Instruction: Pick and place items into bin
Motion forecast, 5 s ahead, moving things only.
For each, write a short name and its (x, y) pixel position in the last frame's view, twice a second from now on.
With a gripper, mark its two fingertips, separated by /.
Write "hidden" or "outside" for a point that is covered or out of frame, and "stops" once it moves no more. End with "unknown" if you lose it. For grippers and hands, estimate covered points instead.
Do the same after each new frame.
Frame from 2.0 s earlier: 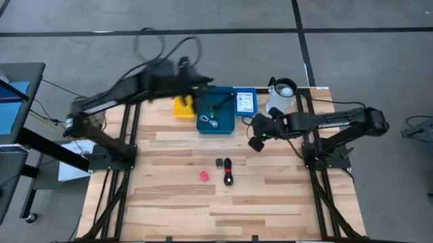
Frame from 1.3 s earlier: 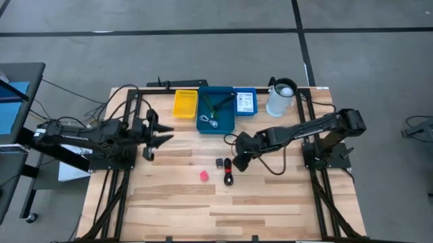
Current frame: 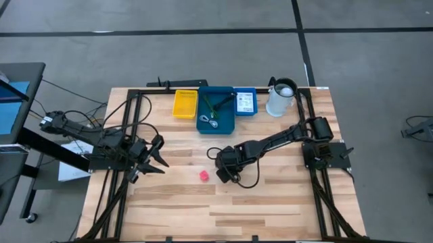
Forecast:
robot's left gripper: (168, 166)/(165, 172) (169, 167)/(165, 172) (169, 167)/(166, 172) (171, 165)/(168, 170) (175, 155)/(173, 160) (179, 156)/(178, 161) (194, 158)/(194, 162) (198, 169)/(198, 173) (182, 165)/(184, 169) (187, 172)/(189, 176) (187, 171)/(190, 175)
robot's right gripper: (228, 172)/(233, 169) (230, 155)/(232, 154) (216, 107)/(220, 105) (217, 110)/(223, 103) (220, 143)/(225, 131) (231, 157)/(237, 146) (235, 155)/(242, 145) (242, 155)/(250, 144) (246, 158)/(253, 146) stops

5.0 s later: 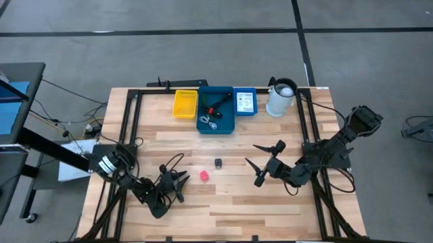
pink charger cube: (204, 175) (204, 175) (204, 175) (204, 175) (204, 175) (205, 175) (205, 173) (205, 173) (204, 172) (200, 164) (198, 148)
robot's left gripper: (187, 171)/(190, 175) (188, 172)/(190, 176) (189, 174)/(193, 180) (196, 177)/(201, 185) (199, 172)/(204, 180) (201, 171)/(206, 179) (201, 169)/(207, 177) (203, 169)/(207, 175) (203, 168)/(207, 174) (200, 162)/(205, 167) (198, 145)/(204, 149)

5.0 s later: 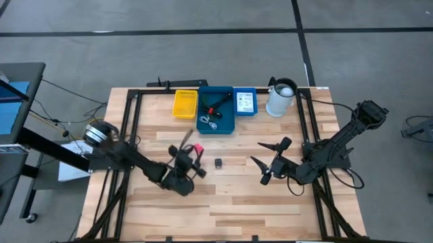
pink charger cube: (198, 148) (188, 119) (184, 101) (185, 100) hidden hidden hidden (189, 105) stops
robot's left gripper: (198, 145)/(204, 149) (186, 115)/(192, 119) (180, 98)/(186, 100) (183, 98)/(189, 101) (183, 100)/(190, 103) (188, 104)/(195, 108) (190, 107)/(195, 114) (201, 122)/(204, 131) (202, 143)/(203, 152) (193, 151)/(195, 159) (199, 157)/(202, 165)

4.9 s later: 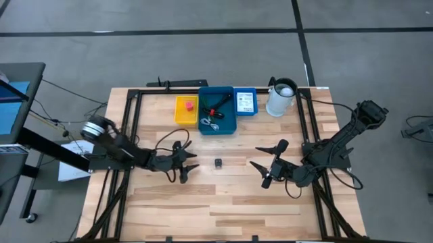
robot's left gripper: (198, 155)/(200, 164) (207, 160)/(210, 168) (211, 163)/(213, 171) (213, 163)/(214, 171) (212, 161)/(214, 170) (212, 159)/(214, 169) (213, 158)/(215, 168) (215, 157)/(217, 167) (217, 157)/(219, 167) (219, 157)/(220, 167) (220, 160)/(220, 166)

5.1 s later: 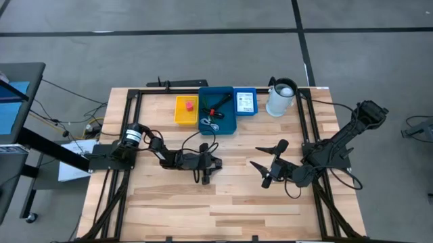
black charger cube: (219, 163) (218, 159) (217, 155) (205, 137) (192, 115) hidden hidden hidden hidden hidden hidden
robot's left gripper: (220, 159)/(220, 166) (221, 159)/(222, 165) (223, 153)/(223, 160) (204, 126)/(207, 132) (189, 106)/(194, 110) (184, 104)/(189, 107) (185, 109)/(190, 112) (186, 109)/(191, 112) (187, 110)/(192, 113) (187, 111)/(193, 115) (185, 110)/(195, 116)

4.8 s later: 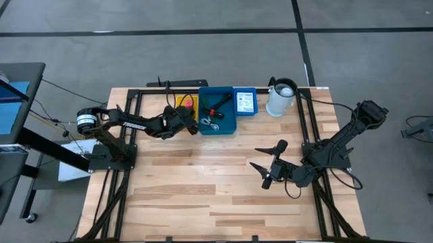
robot's left gripper: (185, 110)/(195, 116) (186, 107)/(196, 113) (184, 111)/(193, 121) (181, 121)/(189, 131) (191, 126)/(192, 140) (174, 129)/(175, 142) (173, 129)/(175, 141) (174, 130)/(176, 143) (176, 133)/(177, 146) (175, 139)/(177, 151) (173, 138)/(174, 150)
robot's right gripper: (250, 162)/(255, 149) (251, 160)/(256, 147) (252, 156)/(258, 144) (262, 150)/(269, 136) (286, 146)/(285, 132) (292, 150)/(288, 136) (281, 144)/(283, 131) (286, 155)/(283, 141) (281, 161)/(278, 147) stops

